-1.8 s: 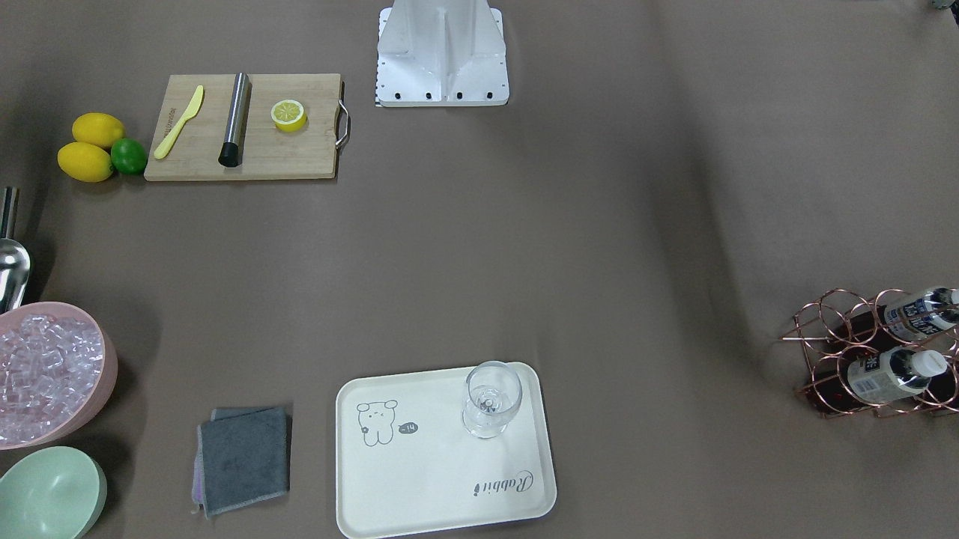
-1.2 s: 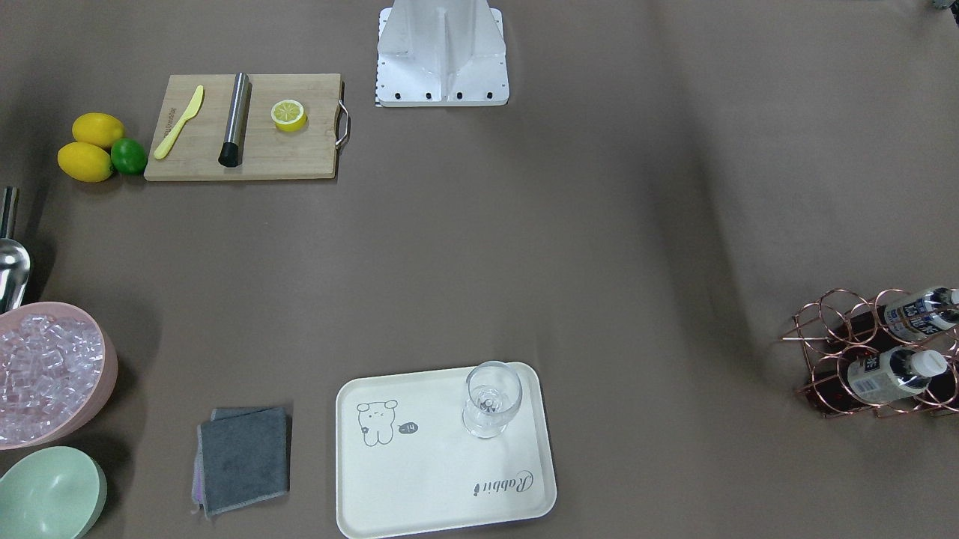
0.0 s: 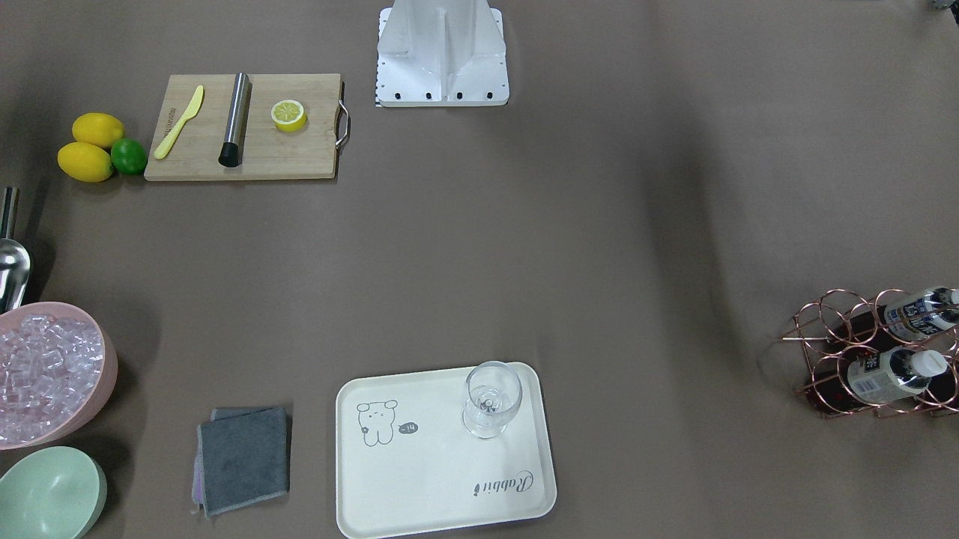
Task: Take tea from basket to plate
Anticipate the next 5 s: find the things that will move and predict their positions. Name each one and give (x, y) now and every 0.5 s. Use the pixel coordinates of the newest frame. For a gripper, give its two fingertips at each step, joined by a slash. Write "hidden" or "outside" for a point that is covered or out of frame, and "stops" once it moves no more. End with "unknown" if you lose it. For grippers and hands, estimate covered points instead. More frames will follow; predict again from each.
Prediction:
copper wire basket: (893, 353) (893, 353) (893, 353) (893, 353) (893, 353) (893, 353) (893, 353) (894, 350) (895, 348) (893, 341) (883, 322)
tea bottle with white cap: (874, 379) (874, 379) (874, 379) (874, 379) (874, 379) (874, 379) (874, 378) (875, 377) (877, 375) (875, 370) (863, 353)
tea bottle with white cap: (902, 319) (902, 319) (902, 319) (902, 319) (902, 319) (902, 319) (902, 318) (904, 316) (905, 314) (905, 307) (899, 288)
tea bottle with white cap: (956, 382) (956, 382) (956, 382) (956, 382) (956, 382) (956, 382) (956, 381) (957, 378) (957, 375) (957, 368) (955, 350)
robot's right gripper: outside outside outside (19, 258)/outside (53, 256)/outside (46, 251)/outside stops

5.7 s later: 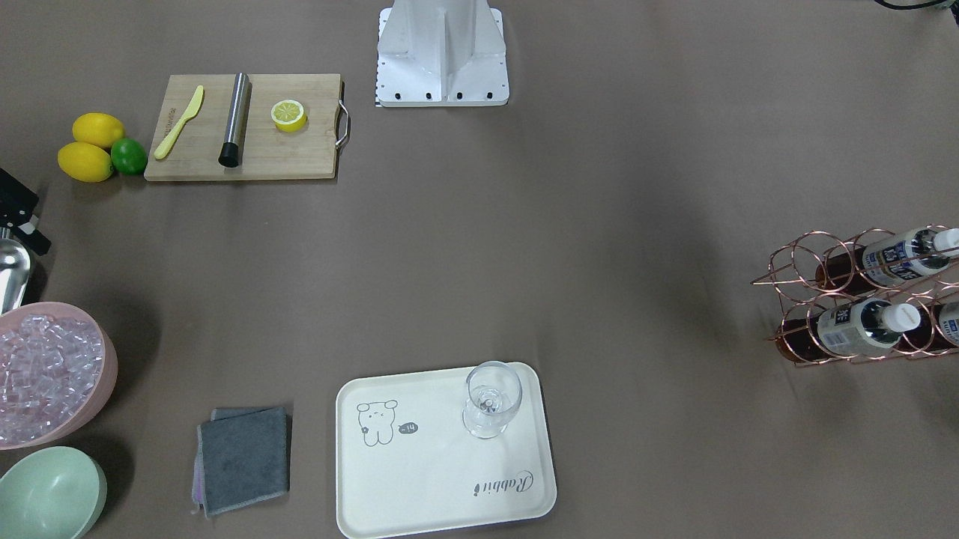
copper wire basket: (869, 295) (799, 291) (729, 287) (668, 280) (630, 265) (586, 249) (535, 228) (483, 208) (460, 201) (453, 202) (453, 204)
tea bottle with white cap: (847, 329) (771, 326) (695, 322) (628, 314) (584, 296) (537, 277) (486, 257) (435, 236) (410, 230) (400, 232) (399, 233)
tea bottle with white cap: (890, 260) (816, 257) (742, 253) (677, 246) (638, 232) (594, 216) (541, 195) (489, 175) (463, 169) (453, 172) (452, 173)
tea bottle with white cap: (953, 323) (883, 317) (813, 311) (751, 303) (708, 291) (660, 275) (605, 253) (550, 231) (524, 221) (514, 219) (514, 220)
robot's left gripper: outside (940, 247)/(927, 231) (840, 241)/(829, 225) (750, 214)/(741, 199) (693, 193)/(687, 179) (620, 172)/(614, 159) (555, 156)/(549, 144) (506, 148)/(501, 135) (473, 143)/(470, 130) (458, 141)/(454, 128) (458, 141)/(454, 129)
robot's right gripper: (42, 252)/outside (42, 255)/outside (48, 257)/outside (79, 271)/(3, 311) (110, 268)/(34, 315) (131, 248)/(56, 302) (173, 224)/(103, 282) (263, 204)/(204, 259) (324, 185)/(270, 238) (348, 181)/(296, 232) (368, 186)/(314, 235)

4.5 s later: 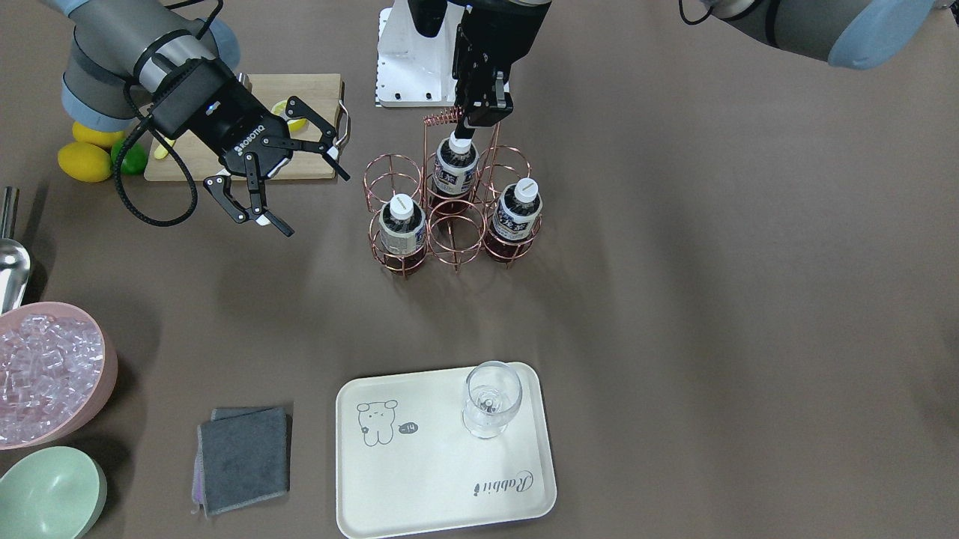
robot's right gripper: (348, 181)/(296, 232) (368, 186)/(314, 235) (389, 186)/(335, 233) (408, 182)/(356, 226) (417, 182)/(366, 222) (414, 188)/(366, 225) (408, 203)/(376, 227) (409, 204)/(377, 228) (409, 205)/(377, 228) (410, 204)/(378, 228) (418, 195)/(386, 220)

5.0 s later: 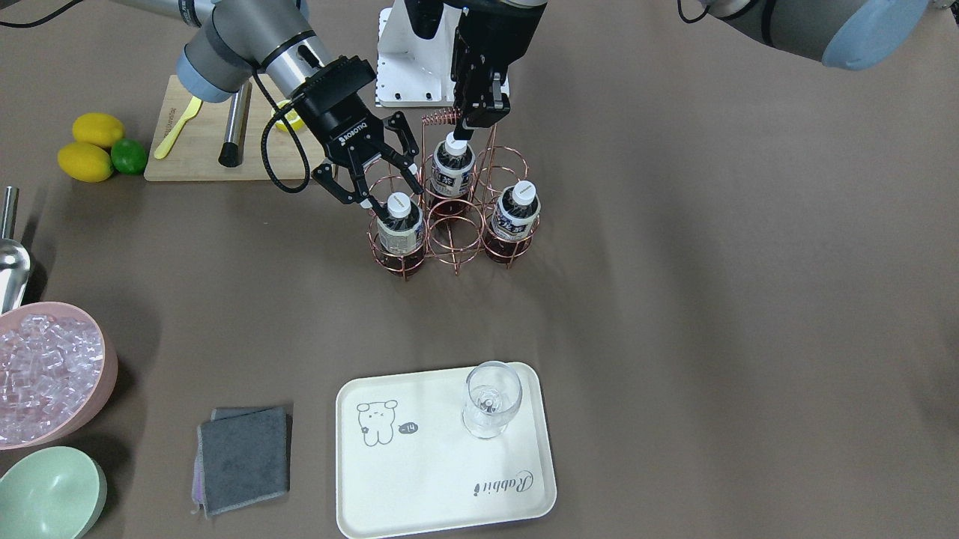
tea bottle with white cap: (399, 234) (400, 230) (400, 221) (401, 209) (400, 199) (393, 198) (386, 197) (368, 201) (311, 227) (321, 280) (348, 354)
robot's right gripper: (418, 195)/(387, 219) (417, 196)/(392, 216) (414, 201)/(396, 215) (416, 173)/(399, 188) (415, 160)/(398, 175) (403, 156)/(386, 171) (381, 145)/(361, 161) (341, 134)/(318, 152) (308, 191)/(282, 209) (322, 256)/(294, 275) (365, 342)/(336, 362)

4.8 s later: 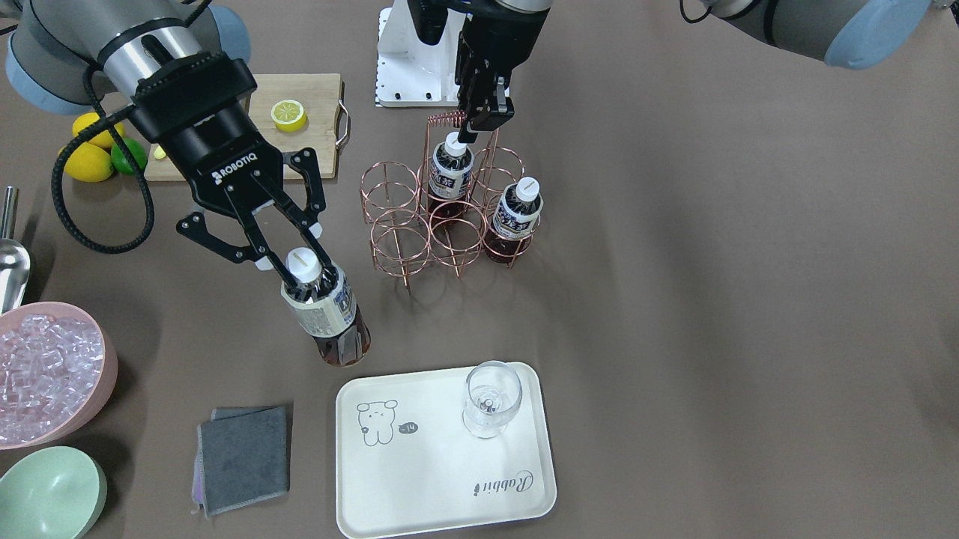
copper wire basket: (450, 208) (450, 208) (450, 208) (450, 208) (471, 227) (508, 252) (613, 270) (701, 279) (768, 278) (828, 282) (864, 302)
tea bottle with white cap: (327, 308) (372, 406) (373, 422) (370, 429) (377, 430) (387, 428) stops
tea bottle with white cap: (450, 175) (450, 175) (450, 175) (450, 175) (474, 193) (514, 217) (619, 234) (706, 242) (771, 241) (833, 245) (879, 268)
tea bottle with white cap: (512, 219) (512, 219) (512, 219) (512, 219) (540, 240) (585, 268) (698, 285) (788, 291) (854, 284) (910, 290) (941, 326)
robot's left gripper: (462, 145)/(458, 133) (464, 146)/(460, 134) (465, 148)/(461, 136) (468, 150)/(464, 138) (487, 156)/(482, 144) (541, 168)/(535, 155) (676, 195)/(668, 181) (826, 212)/(812, 198) (932, 208)/(916, 194) outside outside
robot's right gripper: (342, 297)/(314, 317) (381, 381)/(353, 400) (378, 412)/(351, 431) (381, 412)/(355, 430) (392, 410)/(366, 428) (399, 414)/(374, 431) (403, 414)/(379, 430) (406, 414)/(382, 430) (406, 414)/(381, 430) (408, 413)/(383, 429) (411, 408)/(376, 431)

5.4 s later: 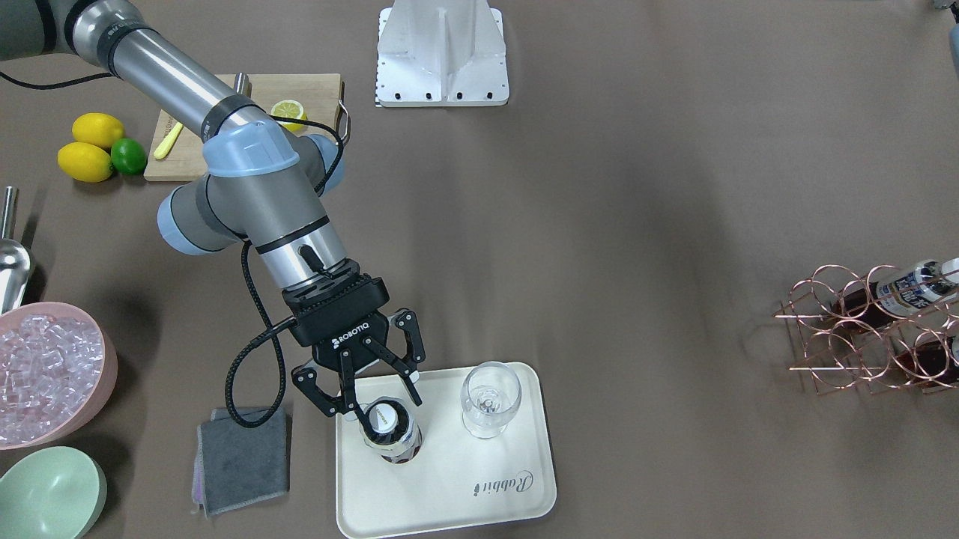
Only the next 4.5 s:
robot's right gripper: (426, 388)/(368, 426) (414, 351)/(343, 397) (304, 287)/(228, 328) (133, 285)/(54, 309) outside outside outside outside outside outside

